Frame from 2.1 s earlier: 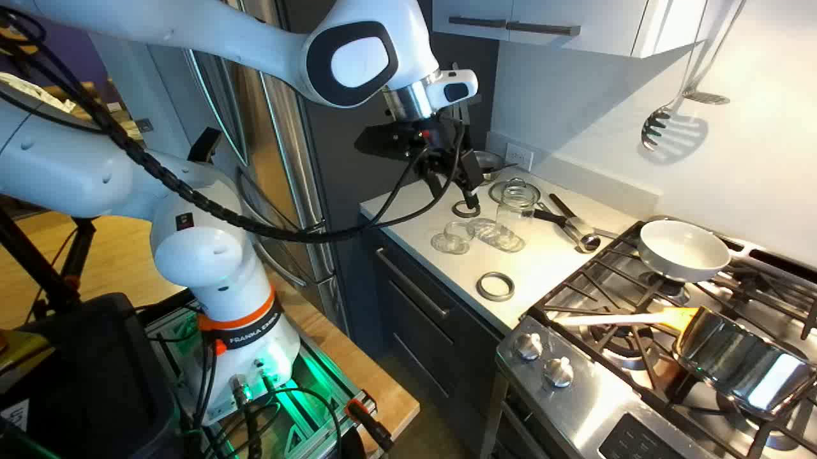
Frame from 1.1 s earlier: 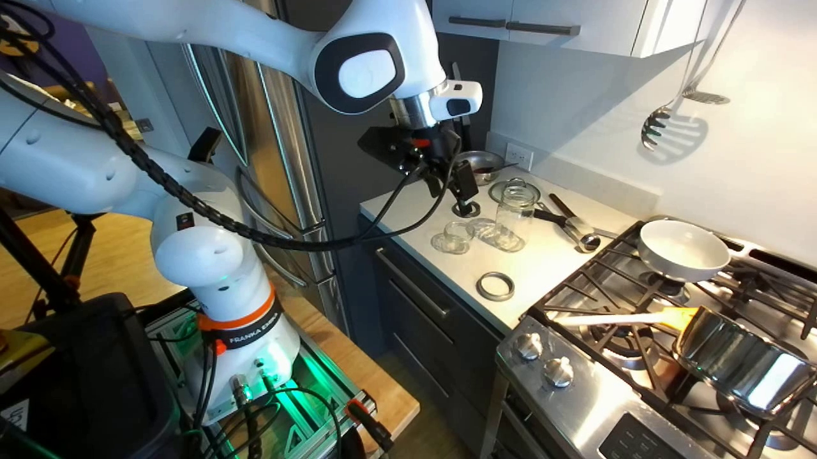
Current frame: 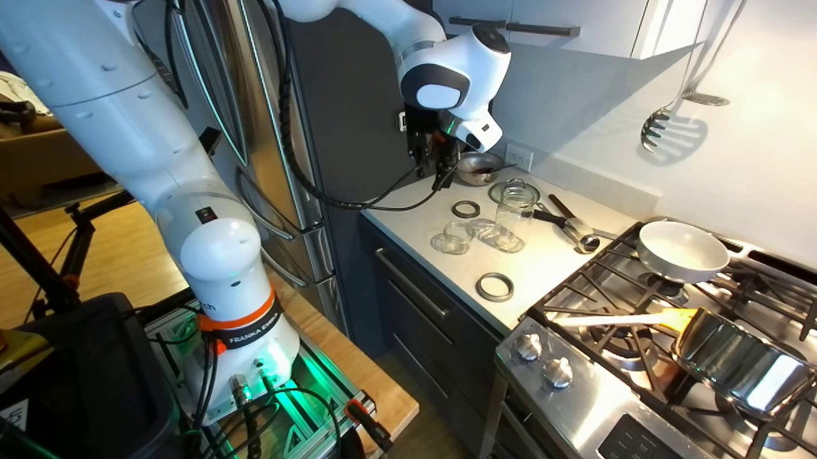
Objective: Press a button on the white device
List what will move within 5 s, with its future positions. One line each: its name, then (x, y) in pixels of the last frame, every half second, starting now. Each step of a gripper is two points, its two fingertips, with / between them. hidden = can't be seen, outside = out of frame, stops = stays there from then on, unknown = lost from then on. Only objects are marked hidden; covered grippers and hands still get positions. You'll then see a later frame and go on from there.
gripper: (437, 190)/(433, 162) (438, 191)/(434, 163) (430, 185)/(435, 157) (412, 171)/(425, 147) (408, 157)/(427, 137) (410, 150)/(431, 134) (412, 147)/(432, 134) (412, 145)/(431, 132) (412, 138)/(426, 129) (416, 136)/(418, 135) (417, 136)/(417, 136)

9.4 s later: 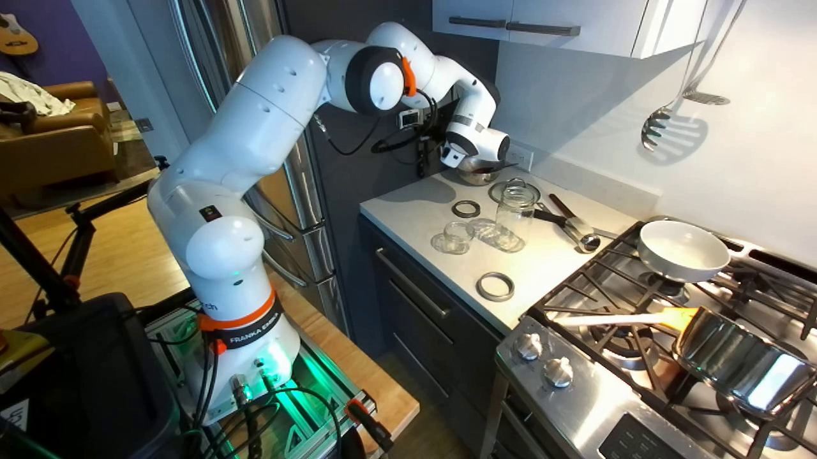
gripper: (415, 130)/(415, 130) (417, 130)/(417, 130) (417, 130)/(417, 130) (413, 134)/(421, 130) (413, 146)/(430, 135) (417, 146)/(434, 135) (415, 144)/(434, 132) (418, 147)/(438, 131) (423, 151)/(441, 131) (426, 157)/(436, 134) (440, 151)/(442, 129)

